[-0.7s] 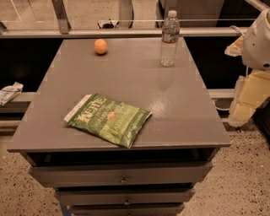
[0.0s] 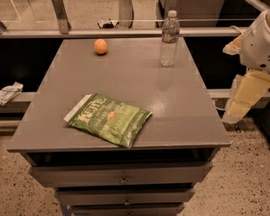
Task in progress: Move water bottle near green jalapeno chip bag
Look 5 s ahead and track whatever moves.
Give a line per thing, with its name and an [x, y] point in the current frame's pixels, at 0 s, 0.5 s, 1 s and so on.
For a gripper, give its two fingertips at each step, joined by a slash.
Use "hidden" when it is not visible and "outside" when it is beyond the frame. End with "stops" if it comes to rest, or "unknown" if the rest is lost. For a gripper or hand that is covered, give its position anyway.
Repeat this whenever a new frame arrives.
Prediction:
clear plastic water bottle: [170, 40] [170, 40] [170, 40] [170, 40] [170, 40] [170, 40] [170, 39] [171, 35] [167, 39] [161, 51] [151, 69]
robot gripper with yellow fingers: [228, 121]/[224, 50] [206, 91]/[213, 33] [184, 62]/[203, 16] [173, 52]/[191, 17] [162, 42]/[179, 18] [161, 41]/[171, 24] [162, 38]/[169, 26] [162, 34]/[168, 24] [159, 38]/[164, 27] [152, 52]/[157, 38] [142, 72]/[148, 56]

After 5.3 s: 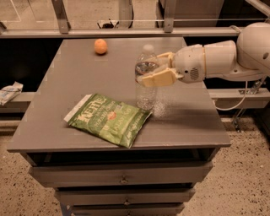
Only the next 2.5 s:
robot gripper with yellow fingers: [138, 81]/[143, 64] [137, 82]/[142, 66] [137, 84]/[143, 66] [140, 90]/[147, 64] [149, 97]/[157, 59] [155, 98]/[163, 56]

